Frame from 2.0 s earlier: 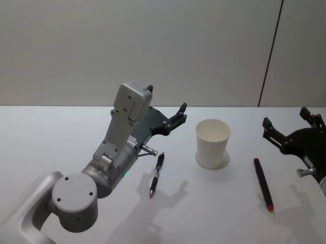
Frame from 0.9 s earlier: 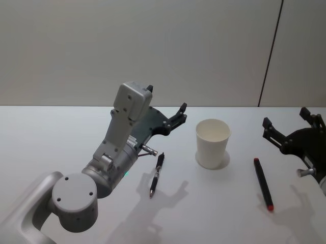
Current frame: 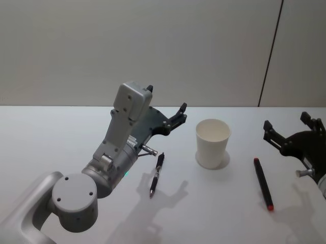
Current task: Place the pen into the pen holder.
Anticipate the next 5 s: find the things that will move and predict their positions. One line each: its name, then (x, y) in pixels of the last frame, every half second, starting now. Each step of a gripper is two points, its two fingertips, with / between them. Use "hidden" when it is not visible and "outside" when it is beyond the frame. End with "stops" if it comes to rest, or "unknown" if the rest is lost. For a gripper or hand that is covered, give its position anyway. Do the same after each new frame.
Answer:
black marker with red ends: (263, 184) (263, 184) (263, 184) (263, 184) (263, 184) (263, 184) (263, 184) (261, 184) (259, 176) (260, 158) (259, 136)
right gripper: (267, 122)/(304, 113) (274, 134)/(310, 130) (274, 155)/(310, 154) (264, 164)/(298, 164) (254, 165)/(287, 166) (250, 167)/(280, 168) (247, 169)/(273, 169) (250, 170)/(265, 170) (253, 162)/(261, 162) (254, 143)/(261, 143) (253, 120)/(262, 119)

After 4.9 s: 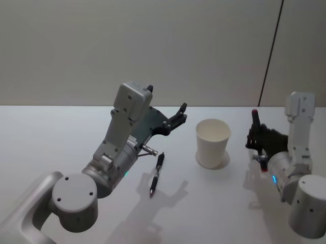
black marker with red ends: (259, 141) (257, 115) (245, 93) (232, 96) (219, 98) (209, 101) (205, 105) (209, 125) (211, 133) (210, 132) (216, 132)
right gripper: (254, 125)/(262, 125) (251, 100)/(260, 99) (236, 78)/(246, 76) (223, 82)/(231, 79) (209, 85)/(217, 82) (199, 89)/(207, 85) (194, 94)/(202, 90) (189, 97)/(205, 89) (186, 98)/(211, 86) (194, 94)/(223, 82) (221, 89)/(253, 81)

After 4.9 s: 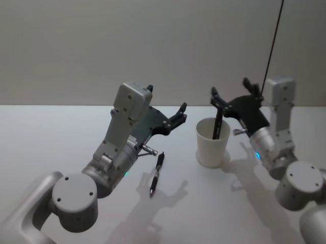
left gripper: (151, 86)/(185, 104) (151, 86)/(185, 104) (151, 86)/(185, 104) (151, 86)/(185, 104) (145, 97)/(179, 111) (140, 111)/(172, 120) (135, 128)/(166, 134) (134, 141)/(164, 147) (134, 151)/(163, 158) (134, 161)/(163, 168) (136, 167)/(163, 174)
right gripper: (213, 88)/(246, 79) (249, 93)/(284, 89) (265, 101)/(301, 100) (282, 110)/(318, 110) (284, 112)/(320, 112) stops

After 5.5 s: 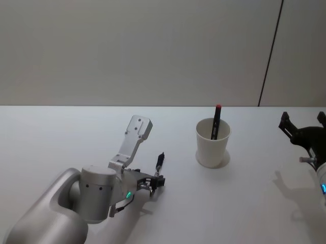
black ballpoint pen: (157, 175) (155, 175) (154, 175) (153, 174) (151, 167) (148, 151) (146, 129) (157, 106) (173, 88) (198, 79) (216, 78)
left gripper: (138, 171)/(162, 178) (144, 174)/(159, 179) (151, 177)/(156, 179) (149, 176)/(154, 178) (148, 170)/(153, 172) (144, 155)/(149, 156) (141, 134)/(147, 136) (151, 112)/(156, 114) (166, 94)/(171, 98) (188, 83)/(195, 89) (206, 81)/(212, 89)

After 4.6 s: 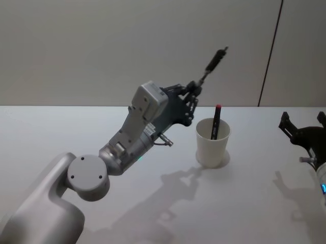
black ballpoint pen: (203, 78) (217, 77) (223, 77) (227, 76) (228, 76) (228, 76) (228, 76) (228, 76) (228, 76) (229, 74) (233, 71)
left gripper: (193, 82)/(200, 89) (207, 81)/(213, 89) (212, 81)/(218, 89) (215, 81)/(221, 89) (215, 81)/(221, 89) (215, 81)/(221, 89) (215, 81)/(221, 89) (215, 81)/(221, 89) (215, 81)/(221, 89) (215, 79)/(223, 90) (211, 74)/(229, 95)
right gripper: (285, 112)/(321, 112) (282, 111)/(318, 110) (274, 108)/(310, 105) (269, 100)/(304, 94) (268, 82)/(302, 75) (257, 70)/(289, 64) (239, 65)/(270, 60) (229, 59)/(255, 57) (231, 56)/(244, 56) (234, 54)/(242, 54) (237, 51)/(245, 52)

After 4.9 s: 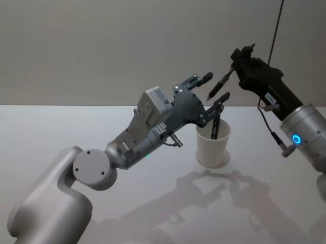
black ballpoint pen: (231, 72) (240, 69) (250, 67) (264, 68) (266, 75) (258, 85) (245, 95) (229, 117) (214, 136) (209, 141) (209, 141)
left gripper: (211, 74)/(229, 94) (209, 72)/(230, 97) (207, 70)/(232, 99) stops
right gripper: (235, 52)/(243, 52) (244, 49)/(252, 49) (252, 46)/(261, 45) (266, 48)/(276, 46) (267, 57)/(276, 55) (259, 68)/(267, 65) (246, 78)/(253, 76) (232, 87)/(243, 84) (222, 92)/(242, 86) (216, 94)/(245, 86) (216, 94)/(246, 86)

